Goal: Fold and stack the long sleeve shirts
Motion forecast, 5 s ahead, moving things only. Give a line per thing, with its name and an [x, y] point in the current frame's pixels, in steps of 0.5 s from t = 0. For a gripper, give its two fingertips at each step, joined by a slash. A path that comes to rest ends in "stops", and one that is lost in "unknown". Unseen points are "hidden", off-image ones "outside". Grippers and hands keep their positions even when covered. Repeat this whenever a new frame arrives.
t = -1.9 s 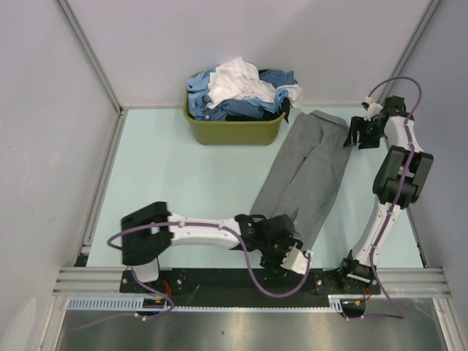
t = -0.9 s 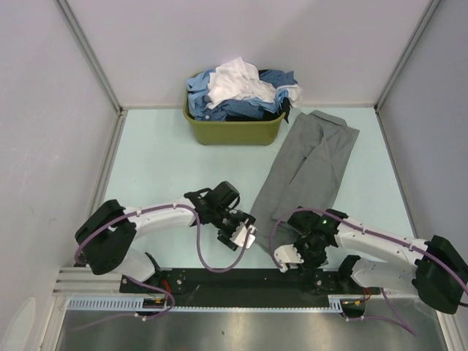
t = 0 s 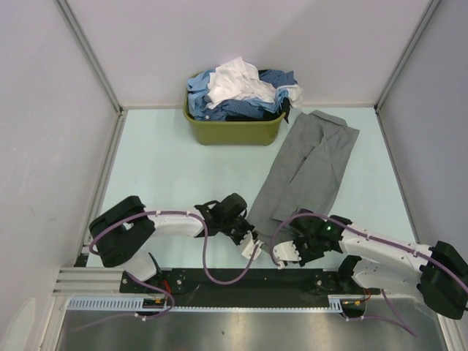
gray long sleeve shirt: [303, 184] [303, 184] [305, 179] [306, 173] [308, 166] stops
robot's left gripper: [255, 232]/[254, 233] [255, 232]/[255, 232] [258, 229]/[258, 229] [277, 186]/[277, 186] [293, 159]/[293, 159] [293, 155]/[292, 160] [268, 135]/[273, 154] [251, 165]/[262, 171] [259, 174]/[267, 177] [261, 183]/[261, 183] [256, 178]/[263, 181]
robot's right gripper: [304, 255]/[304, 255] [303, 247]/[303, 247] [298, 244]/[298, 244] [311, 209]/[311, 209] [325, 183]/[325, 183] [328, 184]/[328, 184] [327, 184]/[328, 183] [333, 171]/[341, 169] [299, 175]/[305, 175] [297, 181]/[302, 182] [302, 174]/[308, 177]

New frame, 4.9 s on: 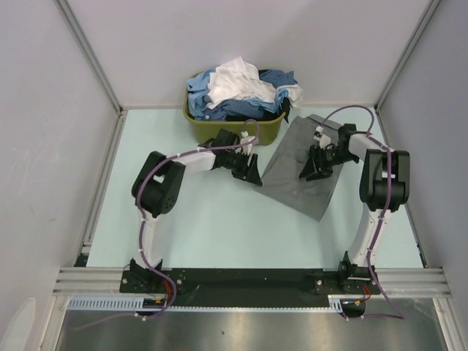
gray long sleeve shirt: [308, 166] [308, 166] [308, 166] [308, 166] [308, 166] [307, 166] [304, 166] [296, 174] [282, 202] [276, 213] [276, 206]
robot's left gripper: [255, 182]/[262, 184] [278, 188]/[283, 189] [262, 190]/[266, 190] [269, 182]/[270, 197] [270, 182]/[267, 196] [277, 194]/[271, 210] [284, 197]/[281, 205] [276, 208]/[276, 208] [245, 245]/[245, 245] [243, 245]/[243, 245] [269, 199]/[268, 199]
robot's right gripper: [300, 177]/[306, 179] [288, 201]/[291, 206] [299, 200]/[302, 205] [314, 190]/[316, 191] [306, 185]/[309, 186] [300, 181]/[302, 181] [294, 178]/[296, 179] [304, 167]/[309, 168] [314, 163]/[320, 164] [305, 165]/[310, 165] [304, 169]/[310, 170]

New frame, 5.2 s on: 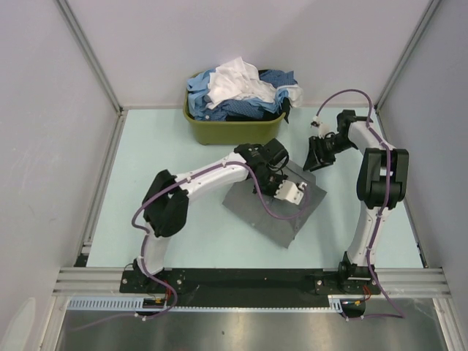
gray long sleeve shirt: [276, 203] [276, 203] [273, 203] [266, 207] [261, 210] [261, 210] [261, 210] [260, 205] [259, 198] [257, 189] [257, 191]
robot's left gripper: [272, 196]/[272, 197] [273, 178]/[272, 195] [233, 188]/[239, 195] [224, 223]/[228, 226] [220, 204]/[227, 210] [227, 210]/[233, 217] [228, 213]/[232, 217] [231, 203]/[231, 203] [228, 180]/[228, 180] [228, 171]/[228, 171] [228, 178]/[228, 178]
robot's right gripper: [304, 170]/[309, 170] [294, 178]/[301, 177] [286, 179]/[291, 177] [250, 184]/[254, 179] [283, 170]/[291, 164] [281, 202]/[285, 197] [284, 209]/[286, 206] [286, 197]/[286, 197] [281, 176]/[281, 176] [281, 170]/[281, 170] [277, 176]/[277, 176]

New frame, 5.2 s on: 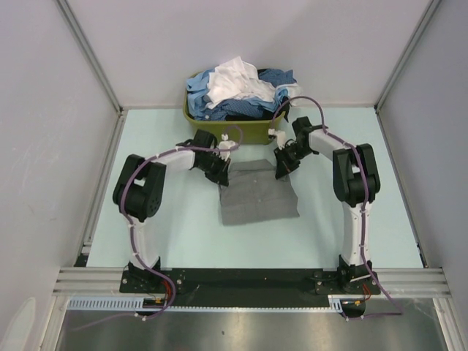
gray long sleeve shirt: [258, 193] [256, 220] [254, 211] [254, 208] [254, 208] [254, 208] [254, 208] [252, 203] [247, 198] stops
robot's left gripper: [228, 185]/[228, 185] [227, 204]/[227, 204] [225, 188]/[225, 188] [219, 183]/[225, 189] [248, 176]/[249, 189] [251, 182]/[251, 193] [250, 187]/[250, 187] [249, 180]/[249, 180] [250, 172]/[250, 172] stops
robot's right gripper: [277, 179]/[277, 179] [281, 203]/[281, 203] [279, 187]/[279, 187] [277, 187]/[284, 185] [260, 169]/[261, 169] [254, 177]/[255, 177] [255, 179]/[256, 179] [256, 180]/[256, 179] [255, 179]/[256, 179] [269, 179]/[271, 178] [269, 182]/[273, 181]

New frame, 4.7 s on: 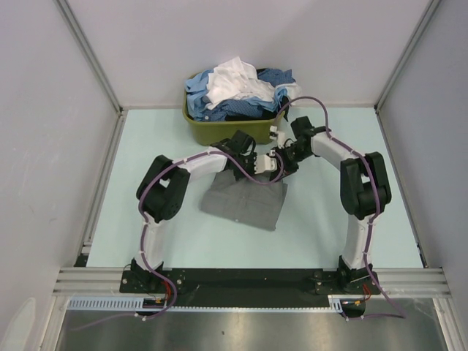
robot's left gripper: [249, 175]/[249, 175] [249, 173]/[249, 173] [247, 166]/[248, 172] [232, 180]/[237, 185] [234, 207]/[238, 205] [234, 207]/[239, 205] [228, 215]/[232, 212] [223, 220]/[227, 217] [212, 176]/[219, 175] [218, 192]/[219, 192] [211, 184]/[217, 183]
robot's right gripper: [270, 181]/[273, 181] [269, 182]/[272, 182] [269, 189]/[272, 189] [270, 188]/[273, 188] [271, 185]/[275, 185] [249, 204]/[254, 205] [262, 217]/[264, 219] [276, 203]/[278, 204] [281, 181]/[289, 181] [276, 173]/[276, 173] [279, 169]/[287, 170]

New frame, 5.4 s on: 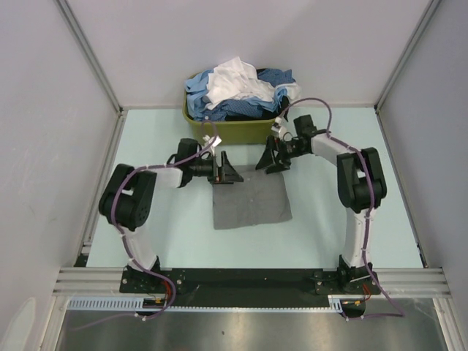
gray long sleeve shirt: [252, 197] [252, 197] [252, 197] [252, 197] [252, 196] [251, 194] [244, 169] [242, 165] [255, 212] [260, 199] [264, 185]
robot's left gripper: [233, 182]/[242, 179] [225, 184]/[232, 178] [221, 157]/[230, 167] [238, 163]/[241, 179] [238, 171]/[238, 184] [239, 178]/[239, 178] [235, 153]/[235, 153] [249, 219]/[247, 229] [242, 179]/[251, 197] [215, 176]/[228, 184] [220, 187]/[231, 197]
robot's right gripper: [257, 169]/[267, 172] [272, 165]/[277, 174] [281, 154]/[289, 153] [285, 171]/[293, 172] [286, 170]/[295, 172] [288, 171]/[297, 173] [292, 171]/[300, 172] [315, 175]/[324, 179] [304, 192]/[313, 200] [285, 211]/[287, 212] [283, 160]/[296, 160]

